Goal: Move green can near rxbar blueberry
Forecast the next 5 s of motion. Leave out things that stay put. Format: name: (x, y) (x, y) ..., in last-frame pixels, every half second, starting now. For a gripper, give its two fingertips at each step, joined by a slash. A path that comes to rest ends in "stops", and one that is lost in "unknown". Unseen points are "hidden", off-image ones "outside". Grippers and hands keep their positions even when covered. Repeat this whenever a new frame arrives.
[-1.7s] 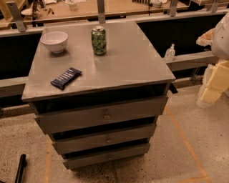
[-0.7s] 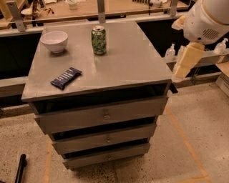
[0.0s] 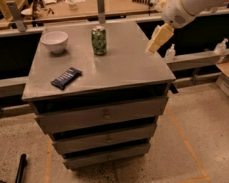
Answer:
robot gripper: (148, 52)/(156, 8) (139, 45)/(152, 4) (130, 41)/(145, 2) (121, 38)/(136, 2) (111, 35)/(128, 1) (105, 35)/(123, 7) (98, 36)/(118, 13) (93, 37)/(114, 18) (90, 39)/(110, 20) (91, 36)/(103, 24) (90, 34)/(98, 25)

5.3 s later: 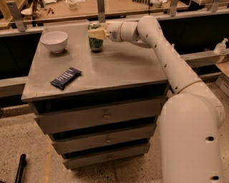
green can: (96, 36) (82, 37) (76, 39) (75, 44) (76, 48) (76, 51) (74, 54) (81, 53) (84, 47) (84, 40) (84, 40)
robot gripper: (89, 33)/(97, 25) (76, 34)/(84, 24) (70, 36)/(78, 26) (69, 41)/(77, 29) (69, 45)/(77, 32) (68, 48)/(76, 35) (66, 50)/(74, 35) (68, 57)/(80, 31) (69, 56)/(84, 29) (70, 54)/(87, 26) (72, 52)/(90, 23)

